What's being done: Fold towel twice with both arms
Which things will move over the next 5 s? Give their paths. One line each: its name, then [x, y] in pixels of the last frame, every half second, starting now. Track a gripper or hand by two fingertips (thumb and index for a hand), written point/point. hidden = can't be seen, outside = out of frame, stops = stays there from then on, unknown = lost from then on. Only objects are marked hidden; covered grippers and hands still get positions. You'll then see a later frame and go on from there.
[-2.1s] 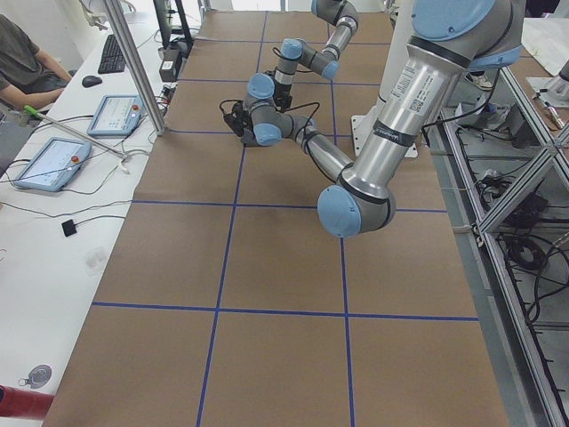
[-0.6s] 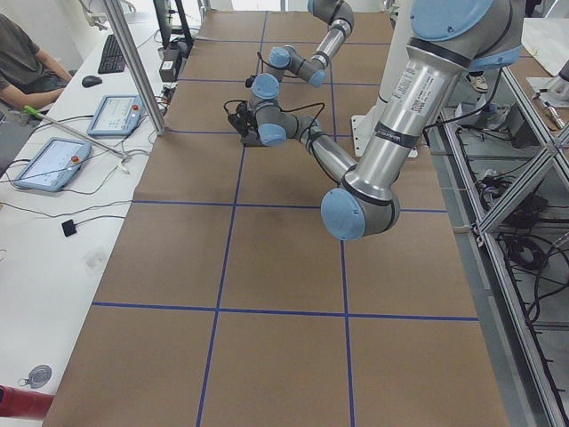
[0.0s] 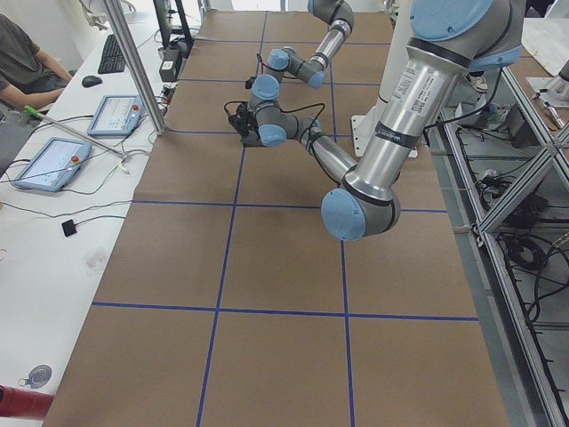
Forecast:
robot's right gripper: [256, 124]/[261, 121] [258, 123]/[259, 123] [259, 122]/[259, 122] [260, 121]/[260, 121] [261, 121]/[262, 121] [261, 121]/[262, 121] [264, 120]/[264, 119] [269, 121]/[269, 121] [267, 122]/[271, 119] [267, 123]/[279, 119] [267, 125]/[279, 126]

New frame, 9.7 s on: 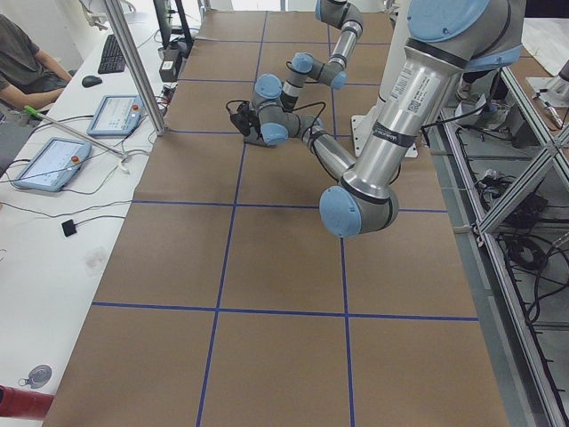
human hand: outside outside outside outside [547, 31]/[541, 37] [548, 27]/[541, 33] [549, 22]/[543, 28] [551, 18]/[544, 23] [548, 16]/[544, 22] [544, 17]/[544, 23] [540, 18]/[543, 24]
robot's right gripper: [275, 130]/[275, 130] [275, 129]/[275, 129] [273, 129]/[277, 130] [274, 130]/[277, 130] [275, 130]/[275, 130] [274, 126]/[274, 126] [271, 121]/[272, 121] [271, 119]/[271, 119] [271, 117]/[271, 117] [271, 116]/[272, 116] [265, 110]/[279, 110]

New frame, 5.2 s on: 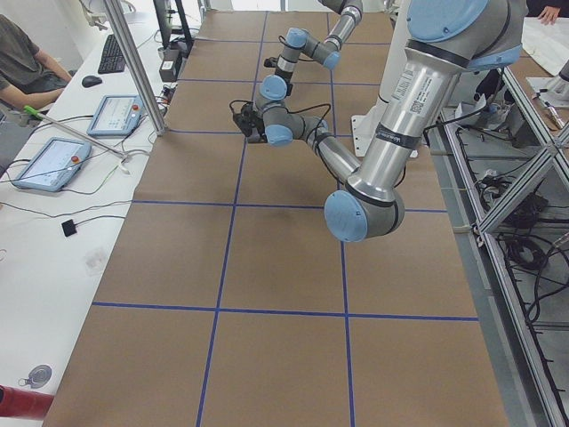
robot's left gripper: [260, 139]/[246, 122] [266, 168]/[259, 148] [261, 218]/[263, 196] [255, 270]/[265, 247] [262, 285]/[271, 258] [266, 282]/[271, 253] stops
robot's right gripper: [266, 105]/[280, 104] [268, 88]/[279, 85] [266, 65]/[274, 58] [274, 36]/[276, 29] [279, 22]/[278, 14] stops

